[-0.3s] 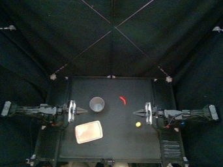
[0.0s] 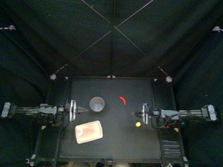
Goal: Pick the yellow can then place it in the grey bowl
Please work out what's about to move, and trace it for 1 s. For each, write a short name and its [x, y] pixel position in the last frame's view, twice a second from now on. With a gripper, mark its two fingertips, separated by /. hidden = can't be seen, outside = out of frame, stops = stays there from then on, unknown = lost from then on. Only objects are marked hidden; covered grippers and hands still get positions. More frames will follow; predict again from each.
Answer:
right gripper: [131, 114]/[131, 113] [134, 118]/[133, 116] [137, 126]/[135, 119]

